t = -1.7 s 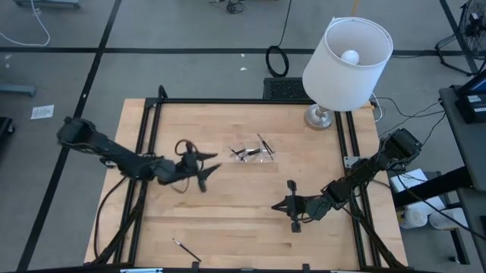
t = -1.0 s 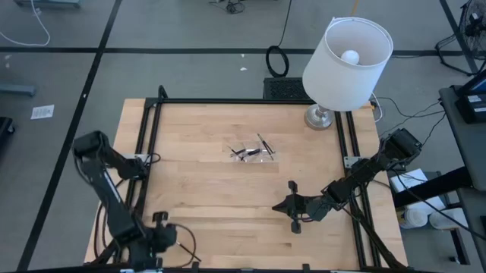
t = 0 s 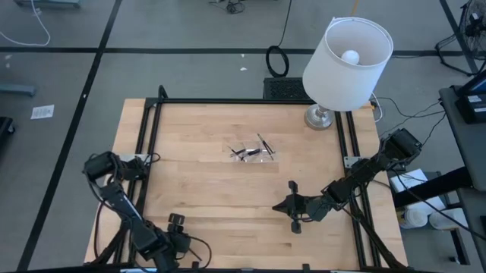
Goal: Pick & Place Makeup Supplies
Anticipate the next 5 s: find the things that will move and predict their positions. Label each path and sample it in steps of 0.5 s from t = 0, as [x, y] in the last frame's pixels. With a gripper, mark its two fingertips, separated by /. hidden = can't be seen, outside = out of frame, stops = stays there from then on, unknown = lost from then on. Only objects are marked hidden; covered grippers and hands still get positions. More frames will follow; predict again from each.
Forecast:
thin dark makeup brush: [187, 250] [199, 239] [215, 229] [238, 221] [258, 219] [277, 218] [279, 222] [271, 227] [266, 231] stops
robot's left gripper: [184, 232]/[181, 242] [196, 218]/[193, 225] [208, 213]/[205, 219] [227, 213]/[224, 219] [241, 219]/[239, 226] [243, 217]/[242, 224] [242, 214]/[243, 221] [242, 214]/[243, 221] [240, 219]/[239, 226] stops
robot's right gripper: [272, 209]/[272, 209] [272, 209]/[272, 209] [272, 209]/[272, 209] [273, 209]/[273, 209] [273, 209]/[273, 209] [285, 206]/[285, 206] [278, 215]/[278, 215] [269, 218]/[269, 218] [260, 242]/[260, 236] [262, 233]/[264, 223] [270, 224]/[270, 219]

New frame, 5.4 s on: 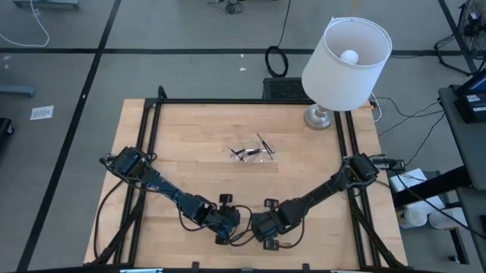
thin dark makeup brush: hidden hidden [267, 219] [267, 219] [268, 218] [268, 218] [268, 217] [268, 215] [268, 215] [247, 209] [235, 187]
robot's left gripper: [238, 216]/[238, 222] [238, 216]/[238, 222] [238, 216]/[238, 223] [246, 219]/[245, 226] [248, 215]/[247, 222] [251, 214]/[251, 221] [252, 212]/[252, 219] [251, 208]/[250, 214] [251, 215]/[251, 215] [242, 207]/[242, 207] [225, 187]/[225, 187]
robot's right gripper: [274, 224]/[274, 221] [272, 220]/[272, 220] [266, 215]/[266, 215] [265, 213]/[265, 213] [266, 212]/[266, 212] [266, 212]/[266, 212] [267, 212]/[267, 212] [268, 212]/[268, 212] [268, 212]/[268, 212] [267, 210]/[267, 210] [266, 208]/[266, 208]

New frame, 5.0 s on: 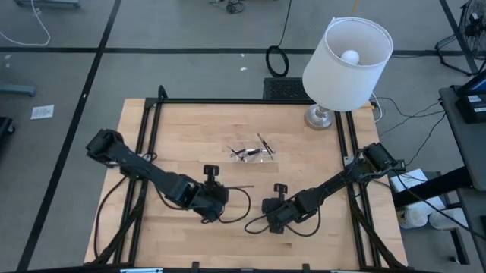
thin dark makeup brush: [235, 187] [227, 153] [248, 152] [261, 149] [265, 144] stops
robot's left gripper: [225, 187]/[225, 187] [219, 154]/[219, 154] [232, 143]/[232, 143] [247, 140]/[247, 140] [246, 140]/[246, 140] [245, 135]/[241, 140] [206, 140]/[206, 141] [199, 139]/[199, 139] [189, 153]/[189, 153] [190, 162]/[190, 162] [194, 173]/[194, 173]
robot's right gripper: [266, 208]/[266, 208] [262, 212]/[262, 212] [261, 212]/[261, 212] [261, 212]/[261, 212] [261, 212]/[261, 212] [261, 212]/[261, 212] [262, 210]/[262, 210] [271, 185]/[271, 185] [302, 171]/[302, 171] [311, 171]/[311, 171] [308, 168]/[308, 168]

